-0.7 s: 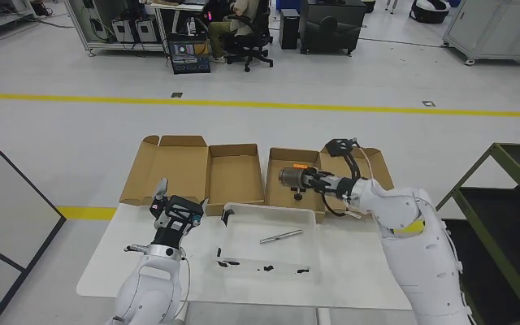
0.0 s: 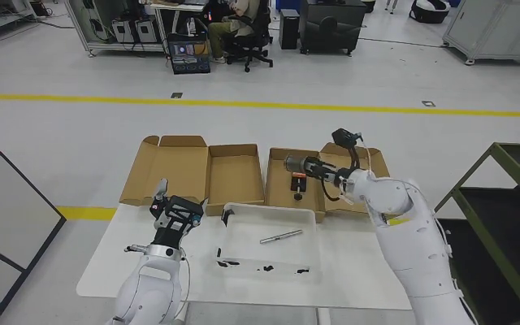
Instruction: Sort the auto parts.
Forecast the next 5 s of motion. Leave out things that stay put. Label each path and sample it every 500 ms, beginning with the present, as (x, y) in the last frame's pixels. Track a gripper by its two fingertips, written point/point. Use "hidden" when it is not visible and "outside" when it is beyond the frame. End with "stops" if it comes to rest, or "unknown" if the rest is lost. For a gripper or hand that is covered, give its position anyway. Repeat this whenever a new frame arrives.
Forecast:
metal cylinder: (297, 164) (296, 179) (295, 193) (291, 202) (283, 202) (277, 201) stops
left gripper: (164, 179)/(206, 199) (164, 179)/(206, 199) (164, 179)/(206, 199) (164, 179)/(206, 199) (164, 179)/(206, 199) (167, 178)/(209, 199) (203, 182)/(219, 198) (244, 193)/(243, 206) (274, 210)/(273, 225) (292, 238)/(309, 259) (278, 220)/(299, 236)
right gripper: (297, 161)/(295, 167) (297, 175)/(294, 180) (298, 189)/(293, 192) (299, 186)/(296, 187) (300, 159)/(304, 158) (324, 157)/(329, 160) (343, 160)/(347, 167) stops

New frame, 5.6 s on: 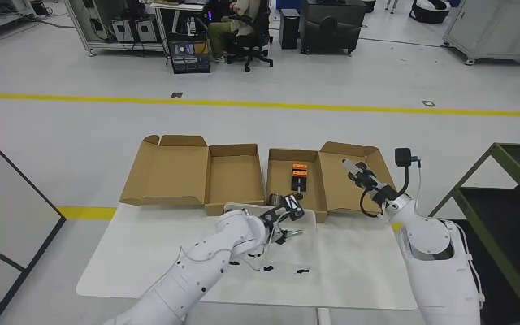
thin silver rod: (281, 236) (281, 236) (281, 236) (280, 234) hidden hidden hidden (225, 194) hidden (223, 200) (223, 200)
left gripper: (271, 225)/(286, 241) (272, 230)/(283, 245) (274, 232)/(281, 245) (275, 233)/(278, 238) (263, 230)/(266, 235) (246, 218)/(249, 223) (229, 199)/(233, 204) (223, 192)/(226, 197) (217, 187)/(230, 194) (213, 171)/(245, 181) (210, 161)/(252, 170)

